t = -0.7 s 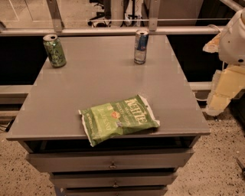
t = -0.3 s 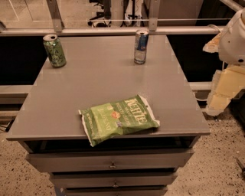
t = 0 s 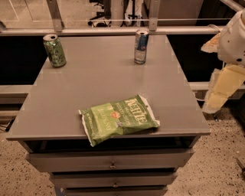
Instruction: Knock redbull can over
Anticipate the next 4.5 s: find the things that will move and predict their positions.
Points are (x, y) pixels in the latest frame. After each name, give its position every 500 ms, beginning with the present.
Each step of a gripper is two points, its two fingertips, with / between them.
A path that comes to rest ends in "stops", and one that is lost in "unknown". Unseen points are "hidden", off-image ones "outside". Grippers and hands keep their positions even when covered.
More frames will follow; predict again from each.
blue and silver Red Bull can: (141, 47) (141, 47) (141, 47) (141, 47) (141, 47) (139, 47) (133, 50) (122, 57) (117, 64) (118, 65)
robot gripper: (208, 110)/(203, 49) (195, 95)/(196, 44) (178, 80)/(185, 37) (158, 64)/(172, 29) (145, 58)/(161, 29) (136, 57)/(152, 33) (128, 60)/(140, 37) (122, 62)/(131, 39) (124, 64)/(131, 39) (135, 65)/(139, 37)

